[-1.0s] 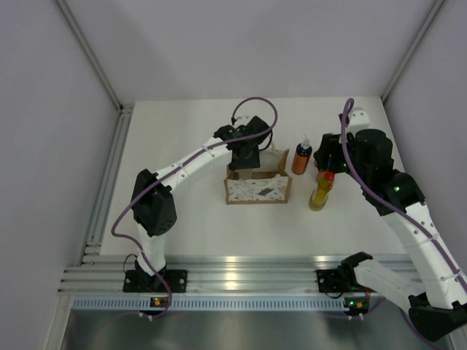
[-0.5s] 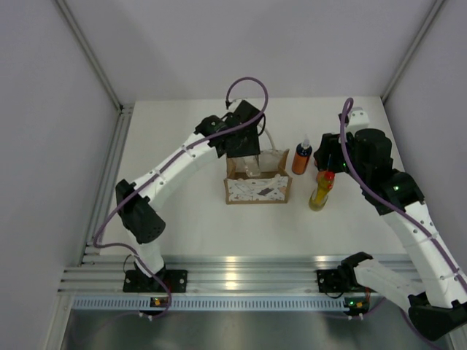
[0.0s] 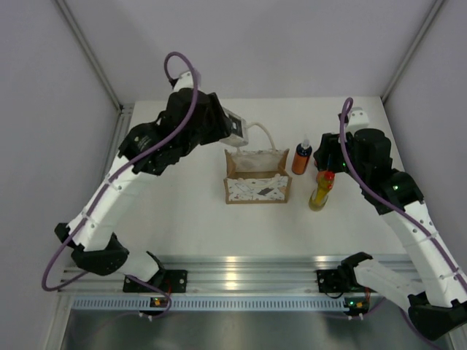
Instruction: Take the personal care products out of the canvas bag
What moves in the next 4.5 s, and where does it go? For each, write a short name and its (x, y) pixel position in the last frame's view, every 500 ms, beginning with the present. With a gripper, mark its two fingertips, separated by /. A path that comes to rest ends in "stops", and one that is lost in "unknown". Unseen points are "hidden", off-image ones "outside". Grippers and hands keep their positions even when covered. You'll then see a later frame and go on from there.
clear bottle with dark cap: (229, 125) (189, 140) (178, 171) (179, 189) (185, 187) (194, 179) stops
robot's left gripper: (214, 126)/(229, 122) (168, 127)/(183, 120) (162, 169)/(176, 164) (171, 183)/(183, 178) (176, 183)/(189, 178) (183, 176)/(200, 170) (179, 159)/(204, 151) (142, 153)/(171, 143) (111, 189)/(141, 176) (111, 195)/(142, 183)
robot's right gripper: (316, 153)/(331, 151) (316, 148)/(333, 146) (328, 136)/(359, 134) (348, 151)/(383, 150) (351, 157)/(386, 156) (351, 159)/(386, 158) (349, 161)/(384, 160) (365, 166)/(402, 169) (367, 182)/(404, 185) (365, 187)/(401, 190)

